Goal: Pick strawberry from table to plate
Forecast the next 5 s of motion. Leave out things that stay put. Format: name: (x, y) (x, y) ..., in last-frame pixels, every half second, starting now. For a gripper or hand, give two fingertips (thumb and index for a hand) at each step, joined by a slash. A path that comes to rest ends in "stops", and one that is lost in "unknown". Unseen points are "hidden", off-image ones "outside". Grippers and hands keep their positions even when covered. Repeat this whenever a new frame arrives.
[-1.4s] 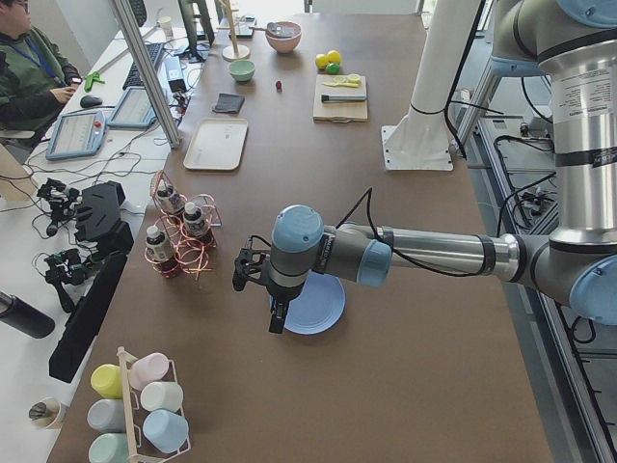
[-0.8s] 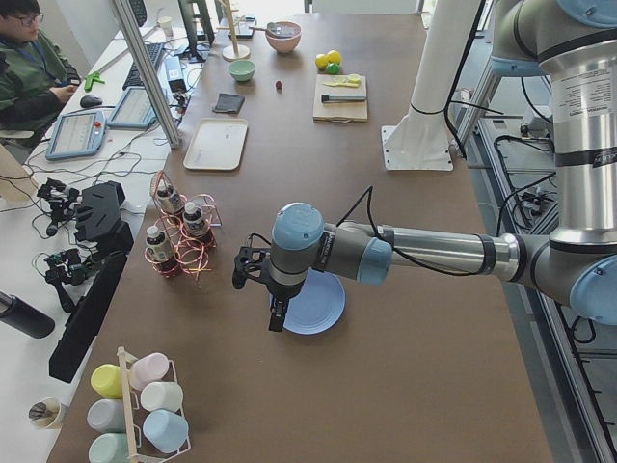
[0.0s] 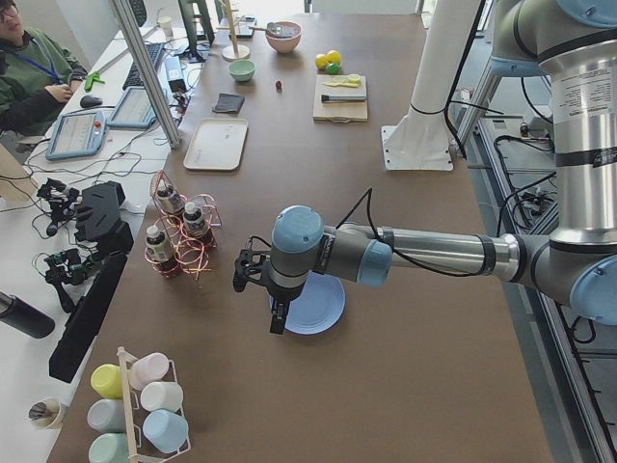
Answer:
hand on the left: (68, 86)/(73, 92) (69, 87)/(74, 92) (70, 89)/(74, 92) (67, 92)/(72, 95) (61, 97)/(67, 100) (57, 101)/(64, 104) (55, 104)/(62, 107) (53, 108)/(61, 110) (52, 105)/(60, 108) (51, 102)/(59, 106) (54, 100)/(61, 104)
hand on the right: (72, 84)/(72, 90) (72, 85)/(72, 91) (72, 87)/(71, 93) (69, 90)/(68, 96) (64, 94)/(63, 101) (61, 97)/(60, 104) (59, 99)/(58, 106) (58, 101)/(57, 108) (57, 99)/(57, 106) (56, 97)/(58, 105) (60, 95)/(61, 102)
robot's left gripper: (276, 328)/(282, 293) (277, 329)/(283, 294) (278, 328)/(284, 293) (279, 328)/(285, 293) (279, 327)/(285, 293) (277, 326)/(283, 291) (272, 326)/(279, 291) (271, 339)/(279, 304) (274, 358)/(284, 323) (284, 352)/(292, 319) (291, 346)/(299, 315)

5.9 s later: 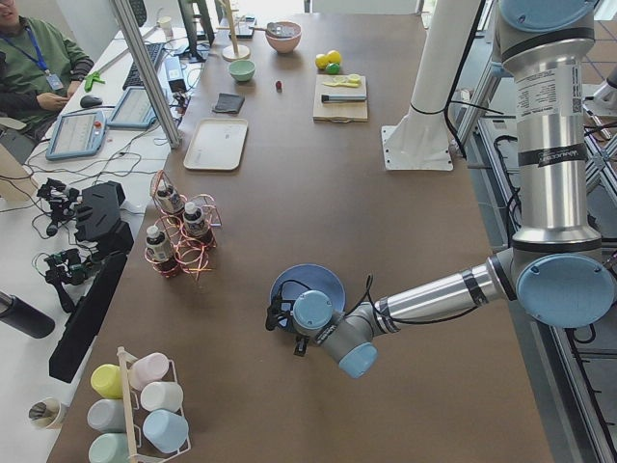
blue plate: (308, 299) (307, 293) (307, 287) (294, 260) (277, 214) (279, 180) (282, 149) (296, 145) (310, 141) stops
hand on the left: (61, 97)/(68, 100) (62, 98)/(69, 101) (64, 98)/(69, 101) (63, 96)/(69, 100) (63, 90)/(70, 94) (69, 78)/(76, 82) (75, 68)/(81, 70) outside outside outside outside
hand on the right: (69, 90)/(70, 96) outside outside outside (51, 77)/(56, 86) (34, 72)/(40, 80) (19, 68)/(24, 74) (21, 69)/(27, 76) (24, 70)/(30, 77) stops
robot's left gripper: (300, 345)/(307, 316) (303, 343)/(308, 322) (308, 329)/(308, 327) (287, 297)/(287, 296) (270, 244)/(270, 242) (275, 196)/(275, 195) (289, 170)/(289, 169) (313, 154)/(313, 153) (321, 156)/(321, 155) (318, 162)/(318, 161) (306, 168)/(305, 157)
robot's right gripper: (309, 1)/outside (309, 1)/outside (308, 1)/outside (307, 1)/outside (304, 4)/outside (290, 16)/(290, 9) (281, 34)/(283, 27) (280, 46)/(281, 38) (278, 62)/(280, 53) (280, 68)/(282, 59) (280, 69)/(282, 61)

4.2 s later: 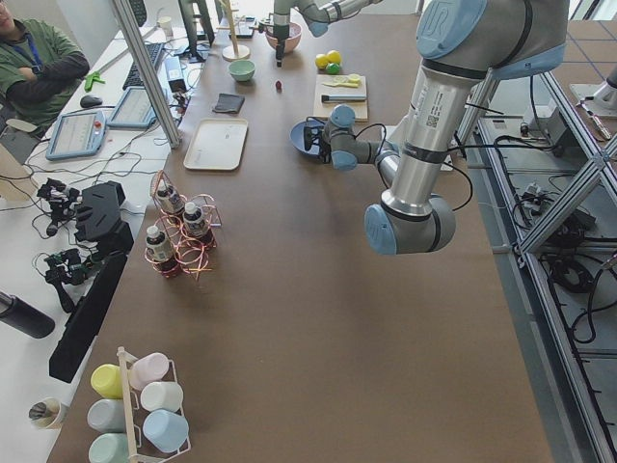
red strawberry: (279, 86) (279, 86) (279, 86) (279, 86) (279, 86) (279, 86) (279, 86) (281, 95) (285, 107) (297, 119) (318, 131)
robot's left gripper: (320, 159)/(320, 158) (312, 164)/(311, 161) (304, 171)/(302, 153) (293, 171)/(292, 150) (285, 170)/(285, 148) (286, 167)/(286, 145) (284, 169)/(285, 147) (276, 170)/(277, 147) (248, 181)/(254, 159) (236, 210)/(246, 188) (241, 256)/(254, 229)
robot's right gripper: (279, 66)/(281, 58) (280, 68)/(282, 60) (280, 70)/(282, 62) (274, 80)/(276, 70) (275, 85)/(277, 75) (277, 87)/(279, 78) (277, 89)/(279, 84) (270, 84)/(271, 81) (274, 99)/(276, 96) (299, 125)/(299, 122) (319, 134)/(319, 131)

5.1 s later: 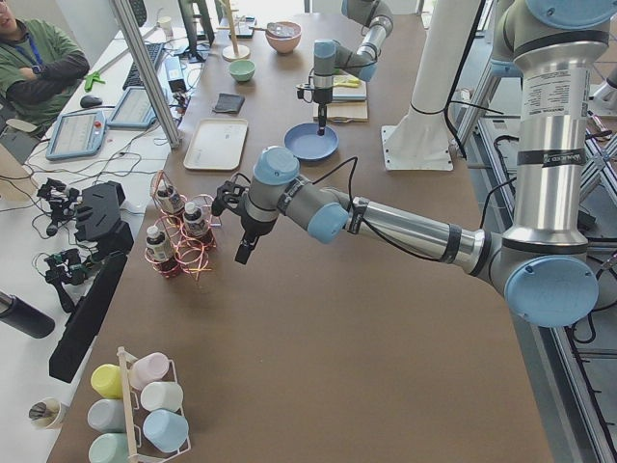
red strawberry: (321, 133) (315, 138) (309, 142) stops
hand on the left: outside outside outside outside outside outside outside outside (75, 61)/(80, 64) (82, 57)/(87, 61) (89, 55)/(95, 62)
hand on the right: (25, 69)/(32, 77) (25, 69)/(32, 77) (25, 69)/(32, 77) (25, 69)/(32, 77) (25, 69)/(32, 77) (25, 69)/(32, 77) (25, 69)/(31, 76) (24, 69)/(31, 75) (22, 61)/(27, 69) (28, 53)/(28, 61) (45, 47)/(43, 56)
robot's left gripper: (242, 265)/(256, 238) (249, 297)/(261, 269) (251, 301)/(263, 272) (250, 300)/(263, 271) (252, 301)/(264, 272) (252, 302)/(264, 273) (260, 312)/(271, 282) (266, 317)/(277, 287) (268, 310)/(279, 280) (265, 308)/(275, 278) (263, 323)/(274, 291)
robot's right gripper: (320, 135)/(320, 132) (314, 137)/(314, 134) (308, 143)/(308, 140) (309, 144)/(309, 141) (309, 144)/(311, 138) (301, 136)/(305, 128) (281, 103)/(285, 96) (277, 65)/(279, 58) (285, 31)/(283, 23) (292, 9)/(289, 1) (299, 6)/outside

